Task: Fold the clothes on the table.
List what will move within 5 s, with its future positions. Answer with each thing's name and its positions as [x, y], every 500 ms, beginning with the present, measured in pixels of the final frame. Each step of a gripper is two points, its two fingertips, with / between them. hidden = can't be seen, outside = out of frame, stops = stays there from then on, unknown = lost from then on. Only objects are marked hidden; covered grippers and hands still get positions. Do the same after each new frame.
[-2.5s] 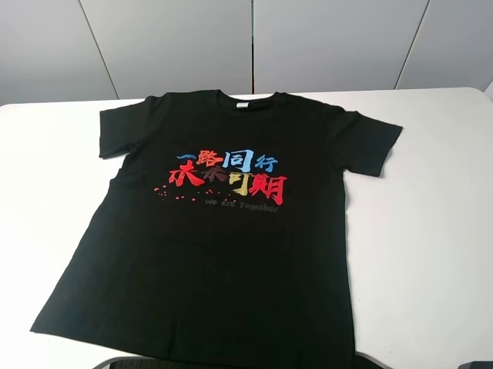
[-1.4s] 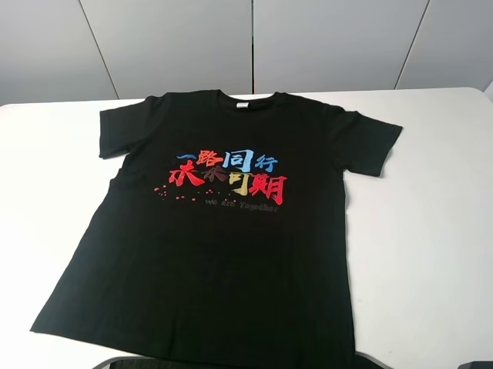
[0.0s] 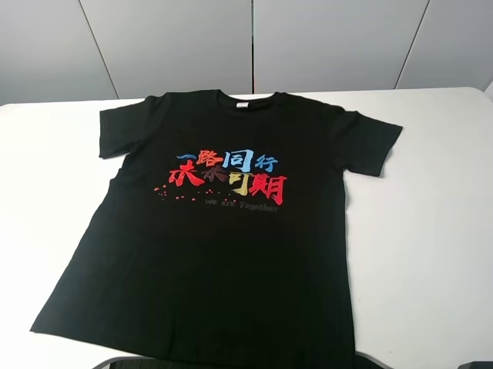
left gripper: outside outside [102, 161]/[104, 154] [124, 171]/[131, 164] [126, 177]/[136, 171] [126, 179]/[137, 172] [124, 187]/[138, 179] [124, 189]/[139, 182] [125, 190]/[137, 184] [124, 189]/[132, 185] [121, 185]/[128, 183]
right gripper: outside outside [372, 163]/[392, 155] [372, 180]/[391, 170] [352, 195]/[370, 183] [333, 210]/[347, 201] [333, 211]/[347, 203] [330, 208]/[345, 201] [325, 203]/[334, 198] [324, 201]/[330, 198] [324, 196]/[330, 195]

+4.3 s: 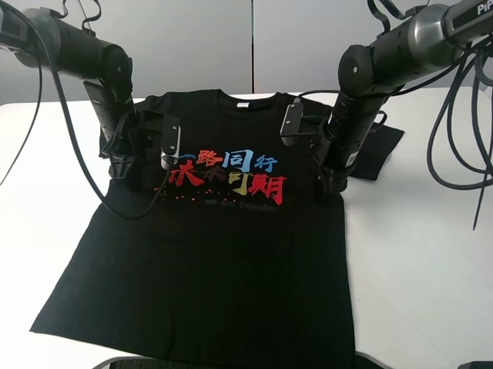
black printed T-shirt: [219, 228] [219, 227] [218, 224] [218, 213] [230, 167] [251, 95] [259, 139] [264, 166] [254, 131] [245, 95] [259, 115]
left gripper: [125, 190]/[133, 186] [122, 187]/[129, 184] [120, 183]/[126, 182] [121, 171]/[127, 169] [121, 114]/[127, 112] [128, 63]/[133, 60] [131, 118]/[137, 115] [134, 153]/[140, 150] [136, 106]/[141, 103] [138, 59]/[143, 57] [141, 88]/[146, 85]
right gripper: [324, 202]/[330, 199] [324, 198]/[330, 196] [324, 195]/[330, 194] [325, 189]/[330, 188] [336, 143]/[341, 143] [358, 59]/[365, 59] [363, 114]/[370, 114] [366, 150]/[373, 150] [357, 110]/[364, 111] [348, 70]/[355, 72] [359, 75]/[366, 77]

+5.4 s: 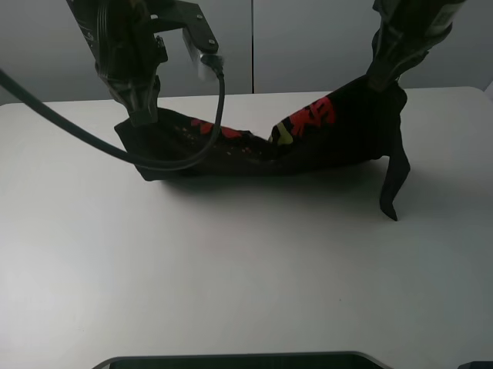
black printed T-shirt: [276, 141] [275, 183] [278, 177] [281, 176] [283, 177] [281, 179] [279, 181] [277, 181] stops
left gripper: [143, 125]/[149, 121] [123, 178]/[129, 175] [142, 164]/[148, 162] [160, 162]/[165, 160] [170, 171]/[176, 165] [160, 155]/[164, 141] [147, 134]/[147, 112] [140, 126]/[140, 97] [143, 133]/[145, 102] [148, 134]/[150, 103] [149, 132]/[152, 101]
right gripper: [372, 87]/[379, 89] [363, 159]/[370, 161] [350, 158]/[356, 160] [344, 173]/[350, 174] [340, 171]/[347, 172] [353, 153]/[378, 149] [369, 132]/[416, 123] [377, 133]/[433, 127] [374, 161]/[424, 169] [353, 187]/[393, 198] [343, 188]/[373, 200]

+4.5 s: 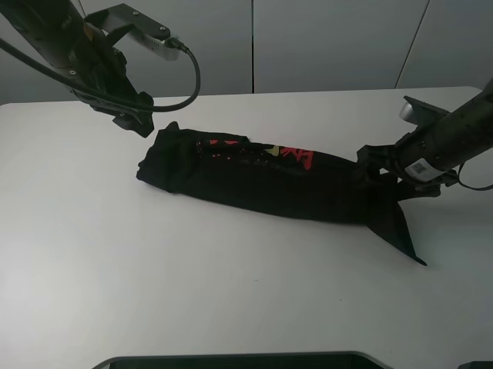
black printed T-shirt: [277, 181] [274, 181] [270, 181] [269, 186] [333, 186] [372, 153] [331, 166] [300, 175] [293, 172] [287, 170] [287, 170]
left gripper: [148, 135]/[150, 103] [149, 132]/[152, 101] [151, 130]/[153, 99] [154, 126]/[155, 96] [154, 127]/[155, 96] [154, 127]/[155, 96] [157, 125]/[158, 94] [163, 126]/[163, 93] [171, 129]/[171, 96] [195, 137]/[195, 103] [249, 170]/[248, 132]
right gripper: [354, 187]/[394, 198] [343, 188]/[374, 200] [333, 190]/[354, 203] [339, 207]/[346, 211] [399, 189]/[404, 193] [439, 107]/[444, 112] [334, 128]/[339, 134] [268, 143]/[275, 152] [276, 132]/[287, 143] [292, 124]/[309, 137] [307, 141]/[329, 154]

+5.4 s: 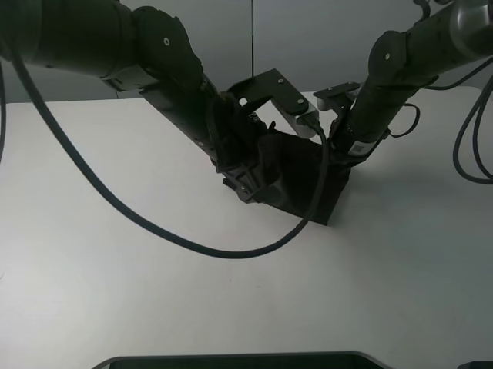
black printed T-shirt: [287, 170] [287, 170] [287, 170] [287, 170] [282, 169] [282, 169] [282, 169] [279, 166] [273, 160] stops
left gripper: [277, 201]/[274, 158] [276, 233]/[280, 200] [285, 225]/[292, 196] [294, 198]/[296, 179] [247, 163]/[249, 154] [230, 125]/[231, 103] [235, 157]/[245, 134] [249, 168]/[255, 153] [242, 128]/[246, 115] [246, 85]/[254, 61] outside

